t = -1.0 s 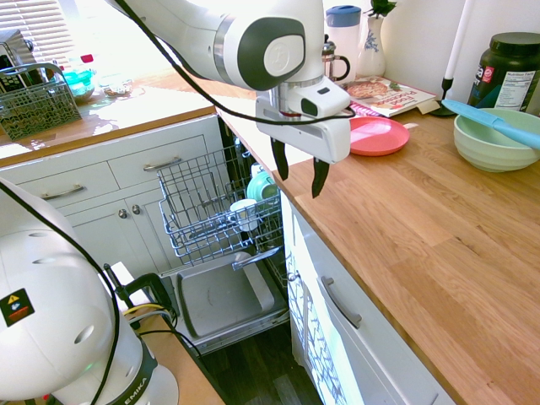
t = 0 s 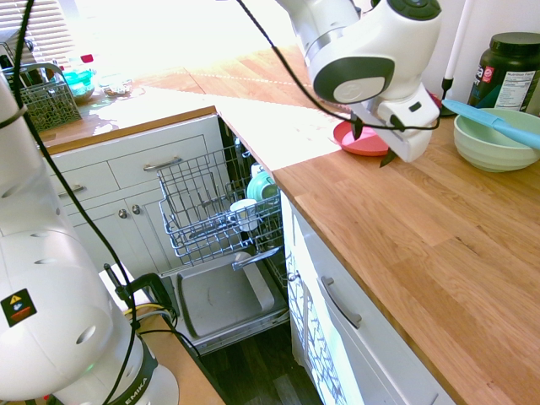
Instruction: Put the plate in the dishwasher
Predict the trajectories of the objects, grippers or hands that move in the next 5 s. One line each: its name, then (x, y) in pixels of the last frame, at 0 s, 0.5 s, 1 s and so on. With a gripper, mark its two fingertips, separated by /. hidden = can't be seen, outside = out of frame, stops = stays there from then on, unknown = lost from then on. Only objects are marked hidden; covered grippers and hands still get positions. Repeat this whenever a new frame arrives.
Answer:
pink plastic plate: (369, 136) (367, 135) (366, 134) (363, 133) (357, 130) (347, 124) (300, 78) (241, 93) (212, 156) (205, 171) (209, 179)
robot gripper: (356, 139)/(381, 167) (361, 139)/(383, 162) (367, 138)/(385, 157) (372, 140)/(384, 153) (373, 142)/(377, 149) (374, 128)/(377, 133) (326, 65)/(329, 69) (254, 70)/(257, 72) (208, 129)/(213, 128) (200, 146)/(205, 144) (206, 154)/(210, 153)

